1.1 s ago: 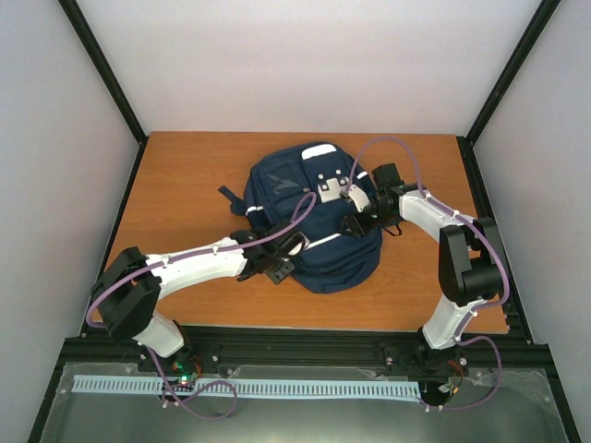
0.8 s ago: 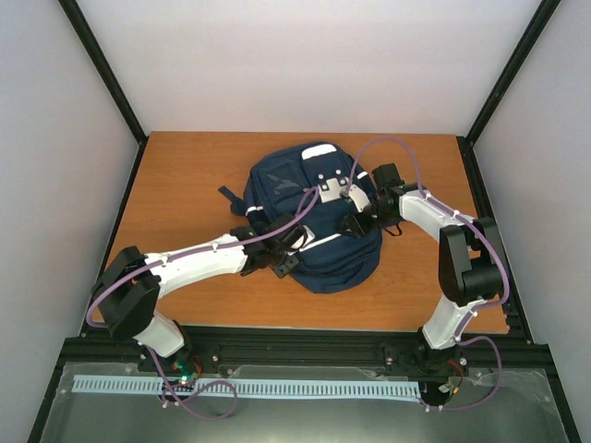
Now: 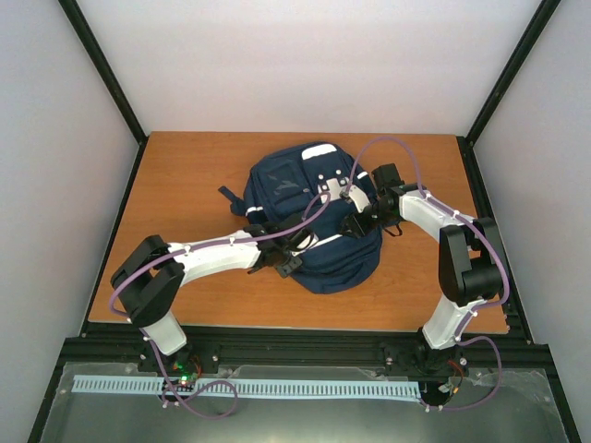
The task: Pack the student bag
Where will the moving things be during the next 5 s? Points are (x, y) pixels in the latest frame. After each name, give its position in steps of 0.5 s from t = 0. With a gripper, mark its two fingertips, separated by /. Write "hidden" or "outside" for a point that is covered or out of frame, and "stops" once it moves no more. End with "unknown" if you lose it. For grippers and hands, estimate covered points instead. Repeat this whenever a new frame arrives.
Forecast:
navy blue backpack: (313, 216) (313, 219) (315, 220) (324, 216) (330, 210) stops
robot's left gripper: (288, 257)/(288, 258) (295, 270)/(296, 270) (312, 277)/(313, 278) (346, 266)/(346, 266) (370, 247)/(376, 251) (345, 248)/(353, 254) (332, 247)/(341, 252) (330, 249)/(340, 253) (329, 248)/(339, 252) (331, 237)/(342, 237) (345, 240)/(356, 237)
robot's right gripper: (338, 232)/(346, 226) (338, 235)/(345, 229) (339, 235)/(346, 230) (373, 211)/(387, 201) (396, 238)/(413, 227) (383, 251)/(396, 241) (370, 256)/(380, 246) (373, 253)/(378, 248) (373, 252)/(376, 250) (376, 250)/(377, 249) (373, 255)/(373, 255)

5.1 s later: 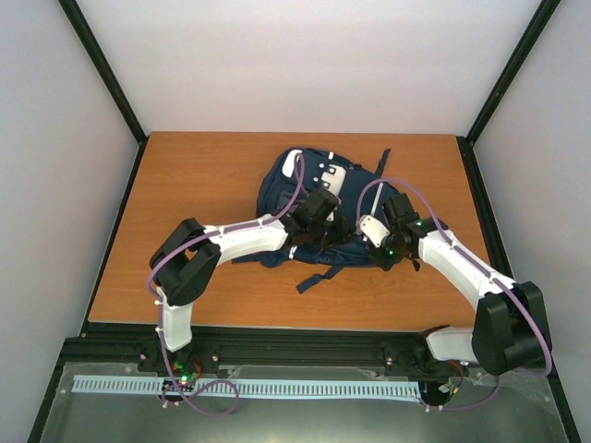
navy blue backpack: (329, 210) (330, 211) (327, 214) (321, 219) (312, 225) (304, 230) (295, 234) stops
robot's left gripper: (347, 240)/(356, 237) (352, 239)/(353, 238) (336, 242)/(337, 242) (325, 244)/(326, 244) (301, 252)/(302, 252) (276, 248)/(286, 250) (302, 253)/(313, 265) (314, 263)/(323, 277) (320, 264)/(321, 264) (317, 265)/(318, 266) (300, 224)/(327, 247)
robot's right gripper: (372, 255)/(373, 255) (374, 258)/(374, 257) (374, 262)/(374, 261) (382, 255)/(382, 254) (383, 247)/(383, 246) (379, 242)/(380, 242) (362, 261)/(362, 261) (357, 267)/(358, 266) (359, 265)/(359, 265) (358, 247)/(358, 246) (371, 223)/(384, 210)

